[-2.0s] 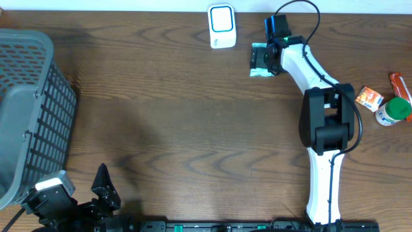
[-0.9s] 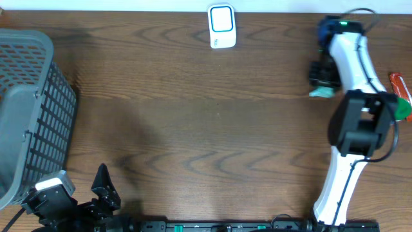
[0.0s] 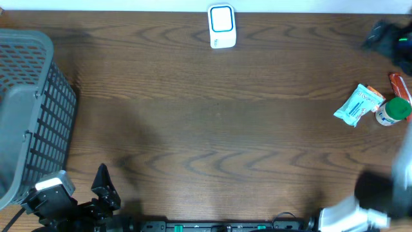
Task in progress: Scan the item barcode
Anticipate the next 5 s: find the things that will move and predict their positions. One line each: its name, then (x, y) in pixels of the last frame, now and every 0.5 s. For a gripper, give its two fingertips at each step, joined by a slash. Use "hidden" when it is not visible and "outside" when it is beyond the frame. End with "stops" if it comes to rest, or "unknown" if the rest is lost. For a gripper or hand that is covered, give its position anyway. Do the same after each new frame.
robot's left gripper: (66, 179)/(102, 167) (66, 179)/(102, 167) (66, 179)/(102, 167) (70, 180)/(105, 168) (90, 182)/(120, 172) (101, 183)/(128, 172) stops
robot's right gripper: (375, 35)/(410, 55) outside outside (382, 141)/outside (355, 161)/outside (371, 156)/outside outside outside (371, 188)/outside (327, 133)/(373, 129) (324, 132)/(369, 127)

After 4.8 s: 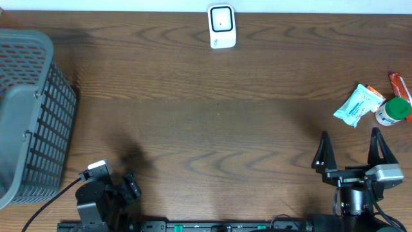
robot's left gripper: (102, 183)/(129, 173) (102, 183)/(129, 173) (102, 183)/(129, 173) (102, 183)/(129, 173) (102, 183)/(129, 173) (100, 178)/(127, 168) (108, 130)/(136, 128) (111, 134)/(139, 132) (108, 134)/(136, 132) stops
robot's right gripper: (327, 131)/(372, 128) (323, 132)/(367, 127) (306, 126)/(342, 127) (302, 130)/(336, 132) stops

